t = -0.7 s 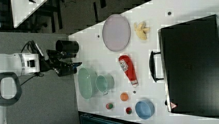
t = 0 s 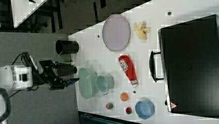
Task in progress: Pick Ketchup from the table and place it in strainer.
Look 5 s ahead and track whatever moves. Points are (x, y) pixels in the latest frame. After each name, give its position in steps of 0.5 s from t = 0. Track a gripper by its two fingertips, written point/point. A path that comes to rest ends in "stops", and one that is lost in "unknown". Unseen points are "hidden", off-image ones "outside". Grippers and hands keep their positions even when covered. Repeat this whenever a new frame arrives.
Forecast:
red plush ketchup bottle: (128, 70) (128, 70) (128, 70) (128, 70) (128, 70) (127, 70) (112, 71) (94, 73) (81, 76) (78, 85) (82, 85)
black two-finger gripper: (79, 79)/(71, 65) (97, 71)/(88, 67) (114, 63)/(104, 68) (122, 64)/(113, 69) (128, 65)/(119, 70) (130, 67)/(124, 70) (115, 68)/(109, 71) (97, 70)/(91, 72) (83, 74)/(79, 76) (80, 83)/(77, 84) (85, 85)/(81, 86)

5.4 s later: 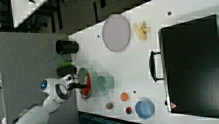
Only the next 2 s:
black two-finger gripper: (89, 86)/(85, 87) (76, 78)/(69, 81) (77, 80)/(66, 75) (78, 83)/(63, 70) (79, 84)/(62, 66)

